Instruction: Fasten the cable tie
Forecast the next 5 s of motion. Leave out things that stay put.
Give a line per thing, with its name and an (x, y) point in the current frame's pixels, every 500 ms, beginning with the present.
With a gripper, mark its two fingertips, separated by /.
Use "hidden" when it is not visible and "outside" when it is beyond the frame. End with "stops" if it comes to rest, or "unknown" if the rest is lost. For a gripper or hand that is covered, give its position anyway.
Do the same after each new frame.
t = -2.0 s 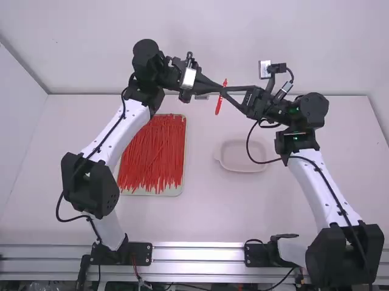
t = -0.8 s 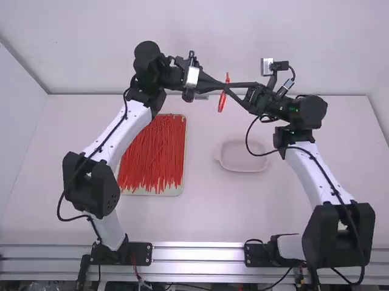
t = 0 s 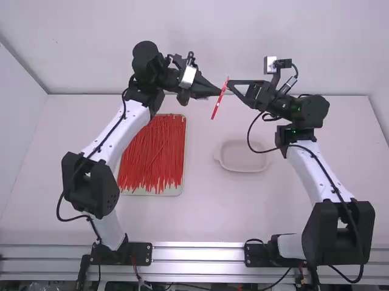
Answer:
red cable tie: (219, 102) (219, 105) (220, 108) (223, 111) (223, 106) (223, 96) (221, 103) (213, 111) (209, 112) (210, 109) (212, 106)
robot's left gripper: (223, 93)/(223, 93) (224, 97)/(224, 97) (224, 98)/(224, 98) (226, 105)/(226, 105) (224, 117)/(224, 117) (223, 122)/(223, 122) (206, 93)/(202, 115) (207, 87)/(201, 119) (217, 101)/(211, 122) (214, 114)/(214, 114) (214, 113)/(214, 113)
robot's right gripper: (228, 84)/(227, 83) (225, 84)/(224, 84) (226, 83)/(226, 83) (225, 84)/(225, 84) (227, 70)/(227, 70) (230, 61)/(230, 61) (227, 71)/(227, 71) (215, 80)/(215, 80) (210, 81)/(210, 81) (212, 77)/(212, 77) (219, 75)/(219, 75)

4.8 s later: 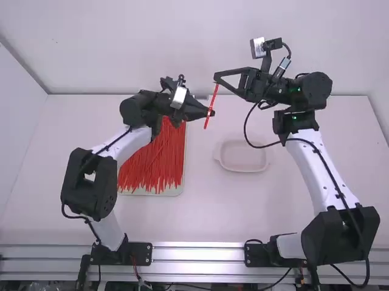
red cable tie: (211, 108) (215, 104) (216, 99) (217, 100) (212, 96) (209, 91) (209, 88) (209, 84) (217, 83) (227, 86) (249, 108)
robot's left gripper: (214, 114)/(214, 114) (214, 113)/(214, 113) (215, 115)/(215, 115) (215, 116)/(215, 116) (210, 120)/(210, 120) (206, 110)/(206, 110) (209, 110)/(209, 110) (210, 110)/(210, 110) (211, 107)/(210, 110) (199, 94)/(199, 108) (194, 111)/(199, 119)
robot's right gripper: (215, 76)/(215, 76) (224, 74)/(224, 74) (224, 66)/(224, 66) (225, 64)/(224, 64) (230, 80)/(228, 77) (217, 111)/(215, 100) (207, 106)/(208, 98) (203, 101)/(204, 98) (203, 99)/(203, 99) (221, 100)/(221, 100) (241, 119)/(241, 119)

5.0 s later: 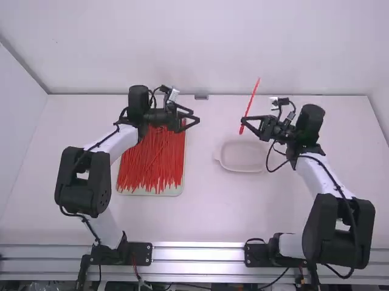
red cable tie: (249, 108) (248, 122) (247, 135) (247, 145) (243, 151) stops
robot's left gripper: (194, 111)/(199, 119) (184, 124)/(195, 129) (182, 127)/(194, 133) (182, 127)/(194, 133) (178, 132)/(191, 137) (173, 130)/(186, 137) (158, 128)/(172, 132) (147, 133)/(157, 136) (134, 156)/(138, 157) (132, 176)/(132, 176) (131, 174)/(131, 174)
robot's right gripper: (241, 119)/(241, 119) (240, 134)/(240, 134) (242, 145)/(242, 145) (243, 150)/(246, 151) (235, 153)/(256, 156) (228, 151)/(250, 151) (255, 164)/(274, 165) (263, 187)/(274, 187) (270, 180)/(273, 180) (275, 171)/(275, 171) (279, 166)/(279, 166)

